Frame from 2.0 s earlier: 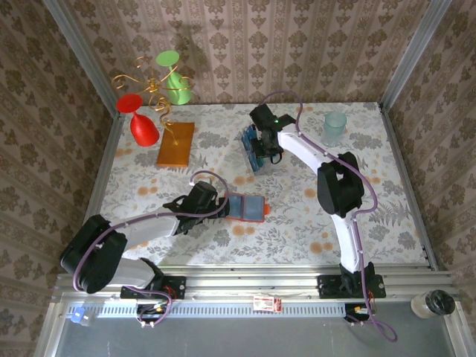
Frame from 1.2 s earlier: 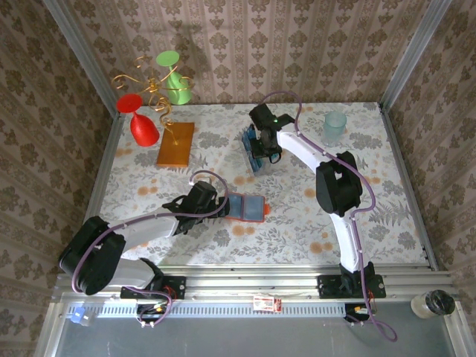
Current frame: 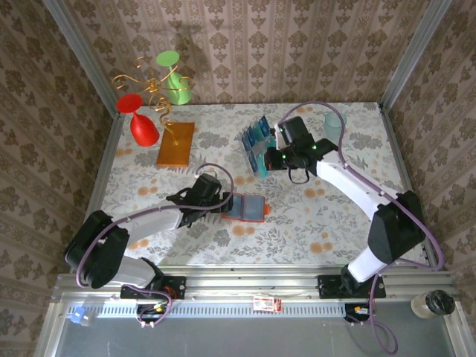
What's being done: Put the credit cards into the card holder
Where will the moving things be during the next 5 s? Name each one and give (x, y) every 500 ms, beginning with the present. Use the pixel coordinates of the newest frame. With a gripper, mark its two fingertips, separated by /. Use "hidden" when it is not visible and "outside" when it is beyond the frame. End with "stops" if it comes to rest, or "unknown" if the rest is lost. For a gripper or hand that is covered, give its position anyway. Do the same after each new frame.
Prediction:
teal credit card: (262, 165) (263, 186) (256, 198) (248, 203) (244, 208) (244, 206) (246, 194) (246, 196) (246, 199) stops
robot's left gripper: (202, 197)/(227, 198) (200, 199)/(225, 201) (196, 207)/(221, 209) (196, 207)/(221, 209) (197, 204)/(222, 205) (200, 205)/(225, 207) stops
robot's right gripper: (267, 160)/(267, 160) (272, 188)/(272, 188) (261, 193)/(261, 193) (250, 203)/(250, 203) (249, 204)/(249, 204) (249, 203)/(249, 203) (252, 192)/(252, 192) (250, 194)/(250, 194) (252, 197)/(252, 197) stops

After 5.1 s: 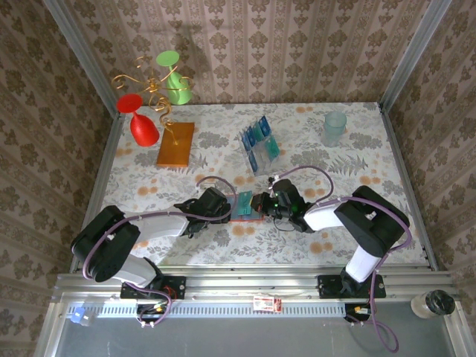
teal credit card: (245, 203) (244, 206) (244, 208) (244, 208) (241, 208) (239, 208) (237, 208) (233, 208) (231, 208) stops
robot's left gripper: (198, 208)/(224, 209) (198, 208)/(223, 209) (198, 208)/(224, 209) (198, 208)/(223, 209) (198, 208)/(223, 209) (193, 206)/(218, 205) (191, 208)/(216, 207) (190, 208)/(216, 207) (189, 206)/(214, 205) stops
robot's right gripper: (251, 202)/(251, 202) (251, 205)/(251, 205) (251, 206)/(251, 206) (251, 207)/(251, 207) (247, 207)/(247, 207) (243, 200)/(248, 200) (243, 205)/(245, 205) (234, 206)/(235, 206) (238, 203)/(238, 203) (239, 205)/(239, 205) (234, 205)/(234, 205)

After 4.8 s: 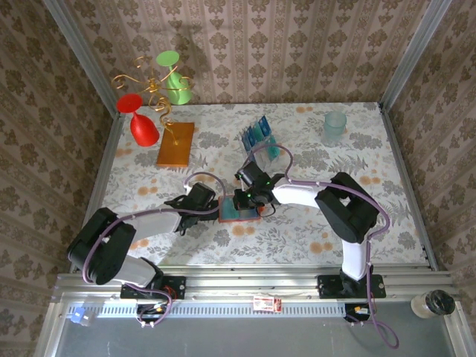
robot's left gripper: (186, 207)/(211, 207) (186, 207)/(212, 206) (186, 205)/(212, 204) (183, 206)/(208, 204) (183, 208)/(209, 206) (183, 208)/(209, 206) (185, 201)/(210, 199) (203, 198)/(228, 198) (207, 203)/(232, 204) stops
robot's right gripper: (236, 204)/(237, 204) (231, 206)/(231, 206) (228, 205)/(228, 205) (230, 201)/(230, 201) (232, 205)/(232, 205) (229, 206)/(229, 206) (231, 193)/(232, 193) (244, 191)/(245, 191) (244, 198)/(244, 198) (241, 199)/(241, 199) (240, 198)/(247, 198)

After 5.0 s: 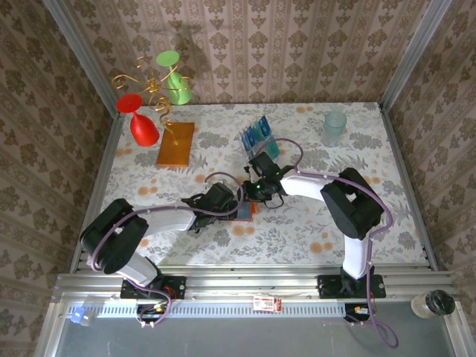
teal credit card: hidden hidden hidden hidden (219, 207) (219, 207) (219, 207) (219, 207) (219, 207) (225, 207) (230, 206)
robot's left gripper: (208, 206)/(231, 206) (208, 205)/(231, 206) (208, 205)/(231, 206) (202, 198)/(227, 197) (180, 197)/(205, 193) (178, 201)/(203, 196) (180, 204)/(205, 199) (190, 202)/(215, 199) (193, 202)/(218, 200) stops
robot's right gripper: (240, 198)/(246, 198) (241, 197)/(247, 198) (238, 198)/(244, 199) (234, 197)/(241, 198) (213, 198)/(224, 200) (212, 202)/(223, 203) (220, 194)/(231, 197) (245, 199)/(258, 198) (255, 203)/(259, 202) (265, 205)/(265, 205) (273, 200)/(285, 199)

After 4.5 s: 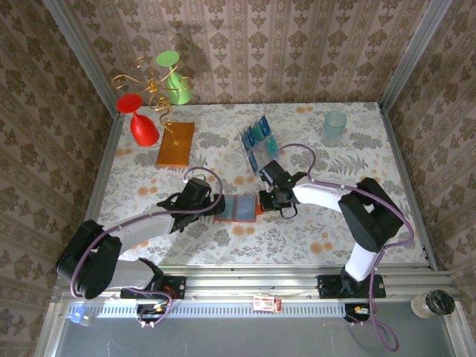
orange card holder: (237, 208) (241, 207) (244, 207) (248, 207) stops
teal credit card: (225, 207) (230, 206) (234, 206) (237, 205) stops
blue credit card: (253, 161) (253, 161) (253, 161) (253, 161) (253, 161) (253, 161) (252, 161) (252, 161) (251, 164) (259, 189) (259, 189)
robot's left gripper: (194, 202)/(219, 200) (194, 202)/(219, 200) (192, 196)/(217, 194) (181, 186)/(207, 181) (171, 186)/(197, 180) (168, 190)/(194, 183) (171, 193)/(197, 186) (176, 195)/(201, 189) (188, 196)/(213, 194) (197, 186)/(222, 186) (205, 182)/(230, 187)
robot's right gripper: (266, 205)/(266, 205) (273, 199)/(286, 199) (275, 166)/(302, 166) (259, 150)/(282, 148) (250, 151)/(261, 150) (251, 158)/(257, 157) (254, 160)/(257, 159) (254, 158)/(254, 158) (254, 161)/(254, 161) (262, 187)/(262, 187) (264, 189)/(264, 189)

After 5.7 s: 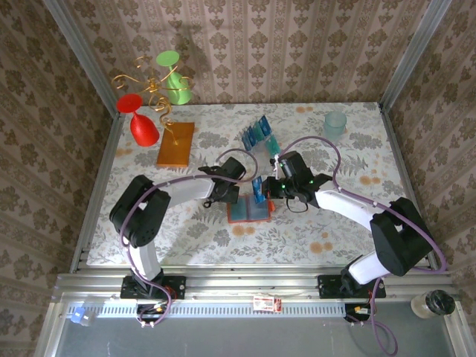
blue credit card: (258, 190) (258, 193) (257, 193) (254, 193) (252, 196) (250, 197) (250, 199) (249, 203) (250, 207) stops
robot's left gripper: (204, 189)/(228, 194) (205, 190)/(231, 195) (209, 201)/(234, 205) (207, 203)/(232, 207) stops
robot's right gripper: (262, 189)/(262, 189) (263, 195)/(263, 195) (262, 193)/(262, 193) (259, 193)/(259, 193) (257, 195)/(257, 195) (255, 197)/(255, 197) (255, 199)/(255, 199) (254, 203)/(254, 203) (256, 207)/(256, 207) stops

